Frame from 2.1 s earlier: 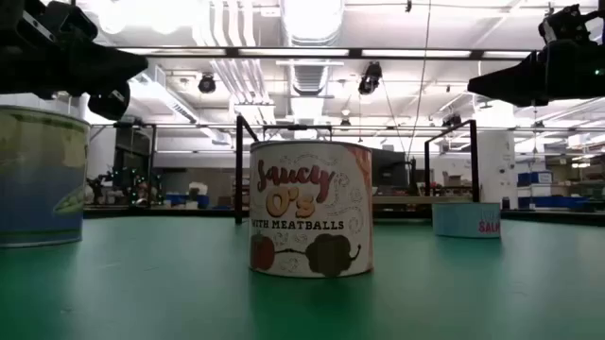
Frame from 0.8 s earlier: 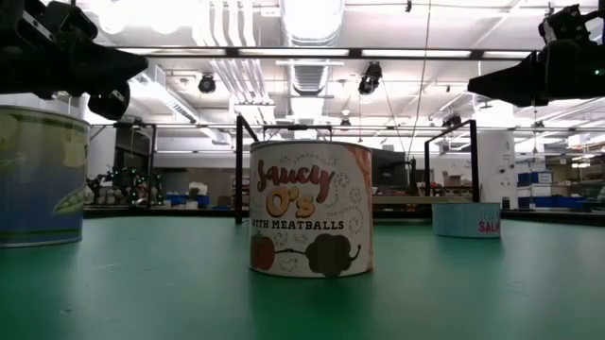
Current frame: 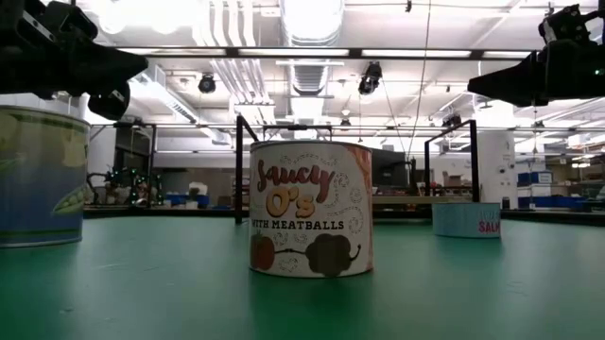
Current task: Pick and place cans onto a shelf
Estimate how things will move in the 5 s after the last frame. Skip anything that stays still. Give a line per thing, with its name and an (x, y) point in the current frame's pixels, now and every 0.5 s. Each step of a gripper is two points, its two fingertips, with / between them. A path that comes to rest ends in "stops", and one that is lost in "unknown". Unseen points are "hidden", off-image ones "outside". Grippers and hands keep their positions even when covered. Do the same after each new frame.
robot's left gripper: (149, 80)/(149, 80) (149, 80)/(149, 80) (149, 80)/(149, 80) (149, 80)/(149, 80) (149, 80)/(149, 80) (149, 80)/(149, 80) (149, 80)/(149, 80) (149, 80)/(149, 80) (135, 17)/(135, 17) outside outside
robot's right gripper: (474, 88)/(472, 90) (474, 88)/(472, 90) (474, 88)/(472, 90) (474, 88)/(472, 90) (474, 88)/(472, 90) (474, 88)/(472, 90) (474, 88)/(472, 90) (474, 88)/(472, 90) (474, 63)/(472, 78) (477, 37)/(474, 56) (477, 35)/(478, 50)

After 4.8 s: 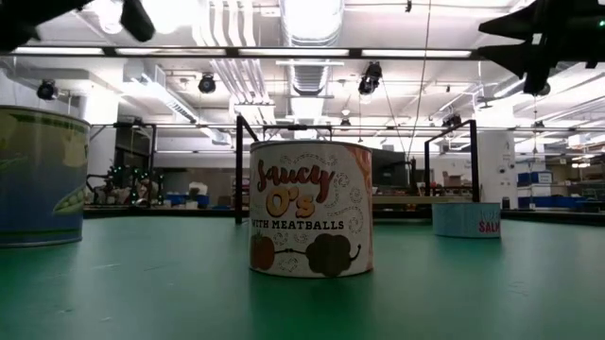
robot's left gripper: outside (234, 40)/(234, 40) (266, 106)/(267, 105) (280, 113)/(287, 115) (277, 144)/(284, 148) (282, 155)/(288, 160) (282, 166)/(289, 170) (291, 147)/(299, 147) (289, 149)/(296, 150) (282, 166)/(289, 167) (287, 169)/(300, 167)
robot's right gripper: (477, 33)/(477, 50) (476, 36)/(478, 51) (476, 37)/(478, 51) (476, 37)/(477, 52) (476, 39)/(477, 53) (475, 43)/(477, 56) stops

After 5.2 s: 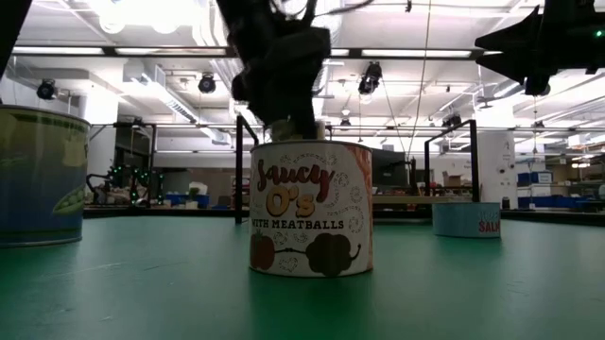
orange and green can: (299, 156) (311, 119) (302, 159) hidden hidden hidden hidden hidden hidden hidden hidden
robot's left gripper: (296, 148)/(315, 144) (297, 111)/(322, 108) (293, 143)/(317, 149) (292, 148)/(315, 156) (289, 147)/(314, 156) (290, 129)/(307, 138) (296, 143)/(297, 144) (290, 153)/(290, 153) (277, 153)/(277, 153) (280, 136)/(280, 136) (283, 73)/(283, 73)

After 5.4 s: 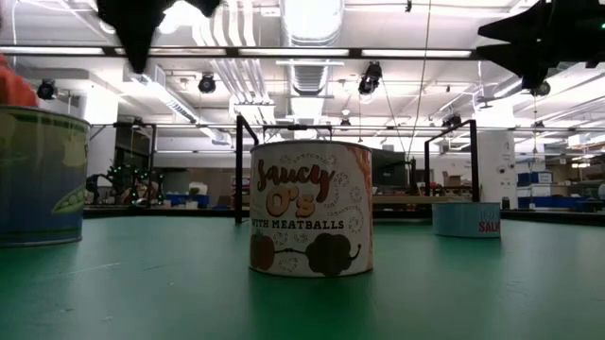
blue and green pea can: (36, 177) (36, 177) (36, 177) (34, 177) (47, 139) (210, 67) (297, 59) (307, 114) (300, 145) (297, 162) hidden
robot's left gripper: (140, 98)/(140, 98) (50, 113)/(68, 110) (33, 129)/(83, 126) (37, 159)/(86, 159) (44, 159)/(88, 156) (216, 52)/(254, 18) (280, 55)/(309, 30) (287, 113)/(317, 100) (283, 131)/(313, 125) stops
robot's right gripper: (476, 37)/(475, 51) (479, 26)/(476, 42) (480, 21)/(477, 37) stops

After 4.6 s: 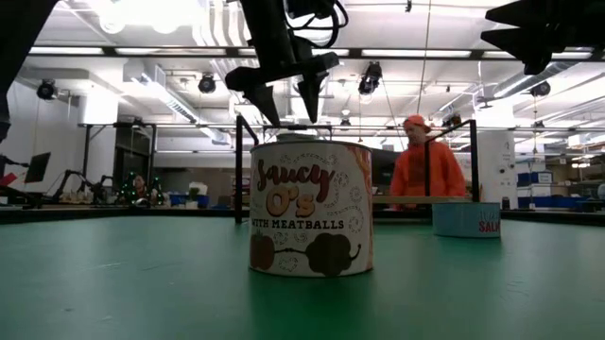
blue and green pea can: (297, 165) hidden hidden hidden hidden hidden hidden (301, 177) (281, 181) (278, 182) (290, 181)
robot's left gripper: (281, 132)/(314, 127) (286, 129)/(315, 125) (264, 109)/(262, 117) (255, 134)/(251, 143) (242, 177)/(241, 179) (270, 158)/(270, 158) (279, 190)/(279, 190) (302, 119)/(302, 119) (286, 102)/(286, 102) (231, 150)/(231, 150) (255, 197)/(255, 197)
robot's right gripper: (482, 21)/(478, 37) (481, 23)/(478, 38) (476, 29)/(470, 43) (409, 69)/(406, 73) (349, 117)/(349, 117) (312, 170)/(312, 170) (311, 187)/(311, 187) (311, 186)/(311, 186) (326, 152)/(326, 152) (339, 134)/(339, 134) (327, 162)/(321, 175)

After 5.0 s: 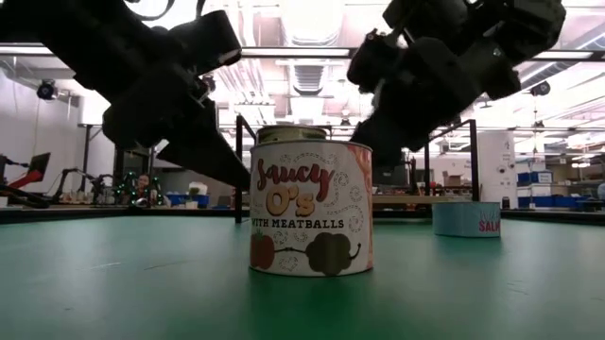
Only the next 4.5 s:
blue and green pea can: (290, 181) (279, 182) (284, 181) (287, 180) (286, 180) (283, 177) (278, 171) (279, 173) (288, 177) (295, 176)
robot's left gripper: (255, 197)/(255, 197) (259, 192)/(259, 192) (247, 192)/(247, 192) (260, 201)/(260, 201) (249, 204)/(249, 204) (258, 204)/(258, 204) (259, 205)/(259, 205) (255, 201)/(255, 201) (269, 193)/(269, 193) (270, 192)/(270, 192)
robot's right gripper: (327, 162)/(321, 175) (327, 173)/(327, 173) (338, 165)/(336, 169) (317, 175)/(325, 176) (329, 171)/(328, 175) (302, 167)/(298, 172) (293, 160)/(291, 164) (296, 162)/(293, 166) (300, 170)/(296, 177) (297, 156)/(290, 162)

